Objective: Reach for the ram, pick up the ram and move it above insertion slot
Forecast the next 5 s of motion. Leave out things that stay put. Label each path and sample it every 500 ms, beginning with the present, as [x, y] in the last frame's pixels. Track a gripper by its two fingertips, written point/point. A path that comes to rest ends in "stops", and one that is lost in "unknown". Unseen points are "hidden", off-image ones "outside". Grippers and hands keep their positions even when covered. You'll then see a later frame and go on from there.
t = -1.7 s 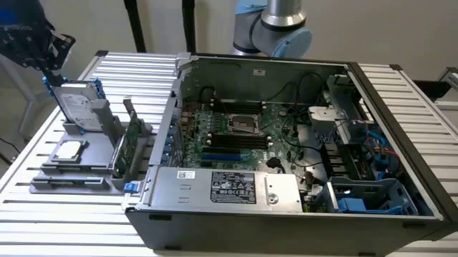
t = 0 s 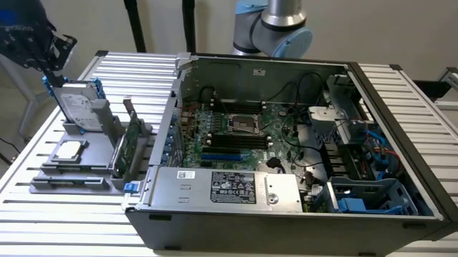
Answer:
gripper: [63, 83]/[63, 83] [62, 89]/[61, 89] [57, 98]/[56, 98] [50, 107]/[50, 107] [44, 115]/[44, 115] [43, 116]/[43, 116] stops

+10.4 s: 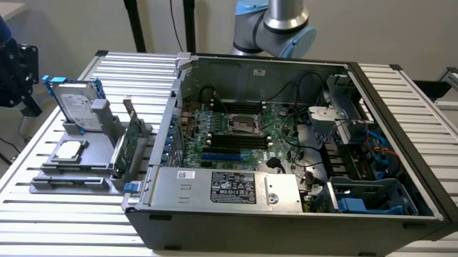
gripper: [40, 115]/[40, 116] [40, 116]/[40, 116] [40, 116]/[40, 116] [41, 114]/[39, 118] [45, 110]/[39, 124] [48, 114]/[41, 129] [50, 118]/[44, 134] [52, 123]/[46, 138] [53, 128]/[47, 144] [54, 134]/[48, 149] [55, 139]/[49, 155]

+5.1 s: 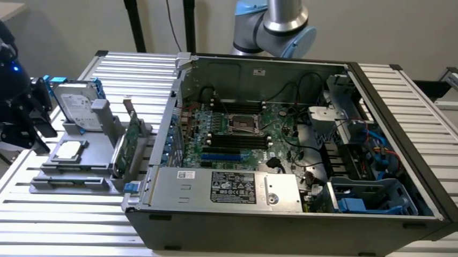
gripper: [55, 140]/[50, 156] [57, 144]/[51, 160] [58, 148]/[53, 164] [60, 152]/[55, 168] [61, 156]/[56, 172] [64, 159]/[58, 175] [66, 162]/[60, 177] [67, 164]/[62, 180] [69, 167]/[64, 183] [71, 170]/[66, 185] [73, 172]/[67, 187]

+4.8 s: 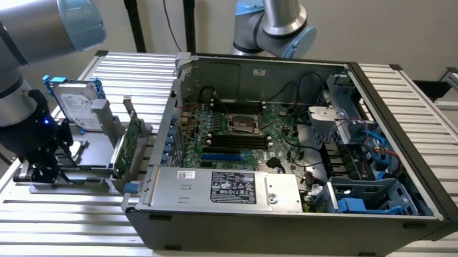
green RAM module: [69, 181] [69, 181] [69, 181] [69, 181] [69, 181] [69, 181] [69, 181] [68, 181] [65, 178] [60, 172] [56, 166]
gripper: [72, 171]/[67, 186] [74, 174]/[68, 189] [75, 176]/[69, 191] [75, 177]/[70, 192] [75, 179]/[70, 192] [73, 183]/[72, 188] [73, 185]/[72, 186] [72, 184]/[72, 186] [70, 181]/[70, 183] [67, 176]/[66, 177] [62, 169]/[62, 171]

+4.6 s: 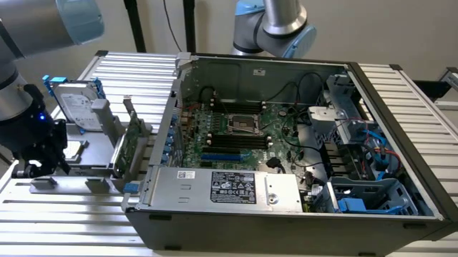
green RAM module: [59, 171] [56, 165] [52, 158] [48, 152] [45, 144] [42, 135] [41, 125] [44, 120] [48, 117] [53, 114] [62, 111]
gripper: [66, 175]/[65, 176] [61, 168]/[61, 170] [58, 162]/[57, 164] [54, 155]/[54, 156] [54, 145]/[54, 147] [52, 135]/[52, 137] [53, 127]/[52, 128] [58, 121]/[58, 123] [65, 117]/[64, 118] [72, 114]/[72, 115] [82, 111]/[82, 113]

